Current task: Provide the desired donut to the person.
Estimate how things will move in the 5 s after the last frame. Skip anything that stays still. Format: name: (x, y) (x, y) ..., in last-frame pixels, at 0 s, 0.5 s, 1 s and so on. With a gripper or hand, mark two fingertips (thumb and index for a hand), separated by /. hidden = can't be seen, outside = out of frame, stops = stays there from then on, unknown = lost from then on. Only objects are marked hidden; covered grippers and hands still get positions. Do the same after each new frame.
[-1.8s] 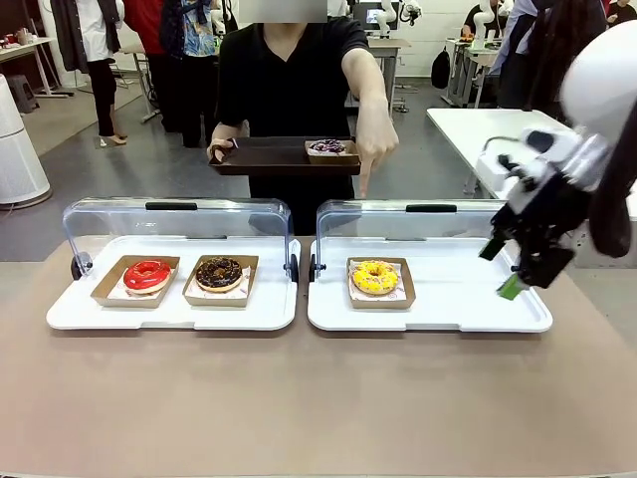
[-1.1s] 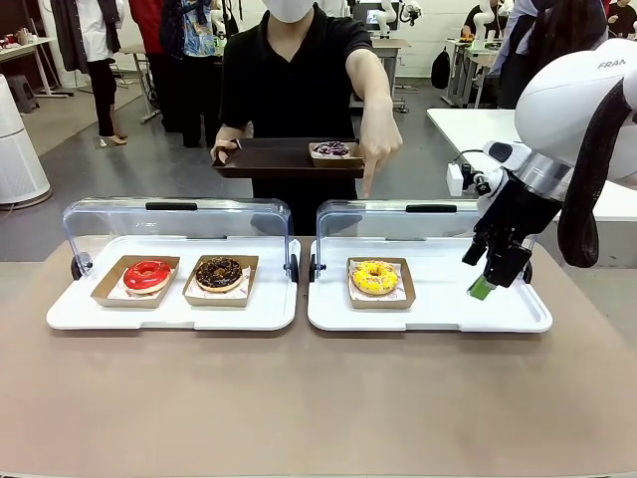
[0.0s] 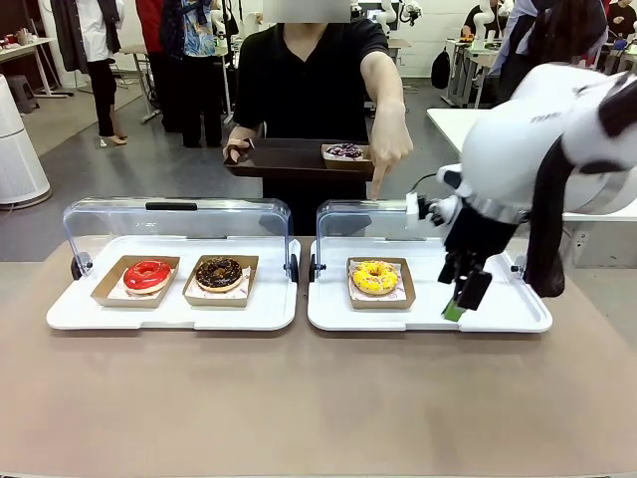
robot's right gripper: (442, 285)/(447, 319) (409, 289)/(412, 323) (398, 279)/(403, 308) (397, 277)/(401, 307) (398, 276)/(403, 306) (401, 280)/(405, 309) (396, 281)/(401, 310) (399, 281)/(404, 311) (397, 281)/(401, 310) (403, 283)/(407, 313) (406, 287)/(408, 316)

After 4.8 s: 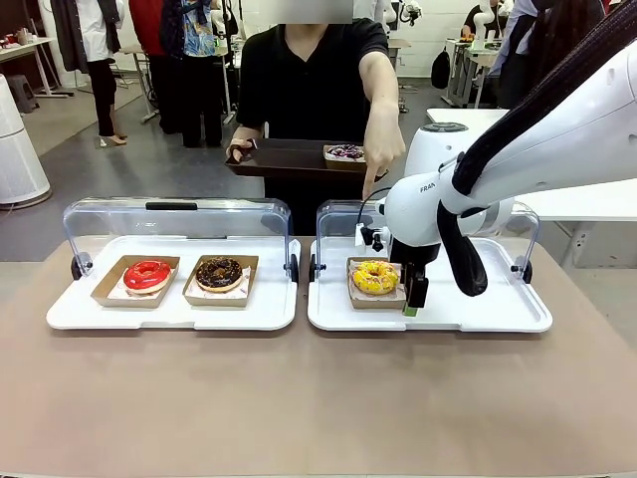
yellow donut in paper box: (380, 283) (381, 283) (382, 284) (388, 280) (387, 279) (379, 283) (376, 274) (357, 228) (329, 188) (321, 181) (321, 181)
dark brown serving tray: (307, 158) (307, 160) (307, 161) (309, 162) (307, 162) (307, 160) (307, 159) (307, 157) (307, 155) (308, 158) (308, 173)
purple sprinkled donut in paper box: (350, 157) (351, 158) (352, 159) (354, 161) (351, 162) (352, 159) (352, 157) (353, 154) (355, 151) (359, 156) (364, 171)
hand on the left: (252, 145)/(239, 161) (252, 146)/(239, 162) (252, 146)/(240, 162) (252, 147)/(240, 163) (247, 147)/(237, 163) (245, 144)/(236, 160) (242, 143)/(236, 159) (240, 140)/(235, 156) (236, 137)/(232, 155) (229, 139)/(227, 159) (222, 151)/(221, 170)
hand on the right: (367, 166)/(364, 198) (382, 157)/(383, 180) (397, 148)/(402, 162) (383, 152)/(390, 172) (380, 151)/(388, 173) (379, 150)/(386, 170) (381, 149)/(387, 169) (383, 145)/(389, 165) (390, 140)/(396, 161) (399, 140)/(405, 163) (402, 153)/(406, 173)
robot's right gripper: (405, 285)/(408, 314) (405, 290)/(408, 319) (405, 308)/(405, 313) (404, 306)/(405, 314) (404, 308)/(404, 309) (405, 309)/(405, 310) (417, 302)/(418, 303) (402, 247)/(402, 247) (366, 205)/(366, 206) stops

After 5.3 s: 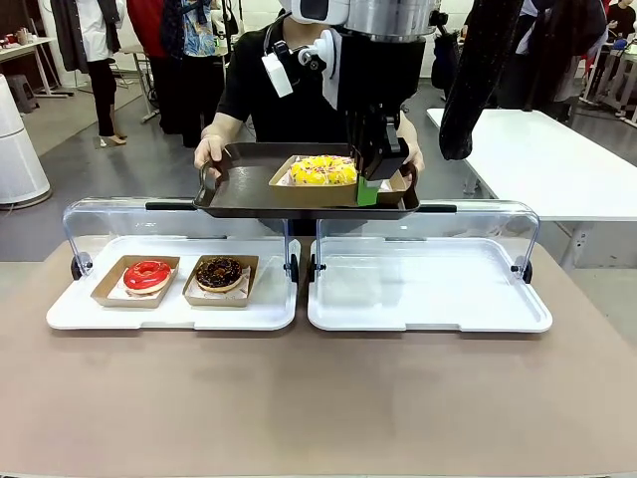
yellow donut in paper box: (321, 181) (321, 181) (281, 169) (249, 157) (261, 158) (274, 165) (276, 171) (275, 177) (272, 180) (268, 180) (268, 175)
purple sprinkled donut in paper box: (367, 180) (368, 181) (369, 181) (367, 179) (366, 179) (365, 178) (363, 178) (362, 179) (359, 181) (355, 181) (355, 175)
robot's right gripper: (364, 202)/(365, 203) (364, 202)/(365, 203) (324, 194)/(325, 195) (286, 176)/(287, 177) (290, 167)/(290, 167) (299, 182)/(299, 183) (295, 179)/(298, 191) (291, 172)/(297, 189) (291, 164)/(297, 187) (290, 164)/(293, 187) (323, 103)/(332, 129)

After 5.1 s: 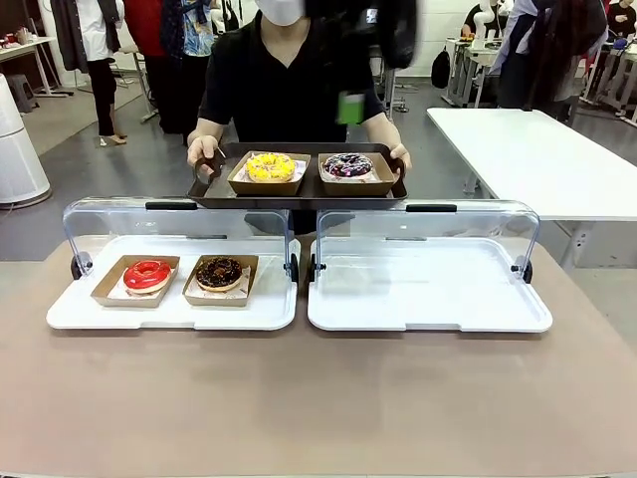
yellow donut in paper box: (269, 173) (304, 161) (340, 149) (397, 150) (436, 147) (472, 146) (503, 153) (530, 163) (548, 169) (555, 171) (555, 171)
dark brown serving tray: (298, 176) (328, 164) (358, 152) (403, 149) (432, 145) (466, 144) (495, 151) (521, 161) (538, 166) (545, 168) (545, 168)
purple sprinkled donut in paper box: (355, 173) (380, 159) (404, 144) (431, 136) (443, 130) (466, 128) (490, 137) (514, 147) (531, 153) (538, 155) (538, 155)
hand on the left: (210, 156)/(210, 173) (244, 149)/(247, 167) (278, 142)/(283, 161) (343, 152)/(355, 170) (405, 157)/(414, 170) (462, 162)/(458, 170) (504, 170)/(495, 178) (539, 182)/(531, 192) (561, 189)/(557, 201) (569, 192)/(569, 203) (567, 192)/(569, 204)
hand on the right: (392, 155)/(398, 173) (403, 142)/(414, 156) (415, 129)/(429, 138) (411, 121)/(432, 126) (405, 117)/(430, 119) (422, 118)/(448, 118) (441, 126)/(466, 128) (467, 136)/(488, 139) (484, 142)/(505, 144) (491, 144)/(512, 146) (491, 144)/(513, 146)
robot's right gripper: (353, 90)/(366, 118) (518, 129)/(541, 164) (518, 157)/(537, 193) (519, 157)/(538, 192) (519, 157)/(538, 192) (518, 157)/(538, 192) (550, 138)/(582, 169) (611, 117)/outside (623, 143)/outside (635, 139)/outside (635, 139)/outside

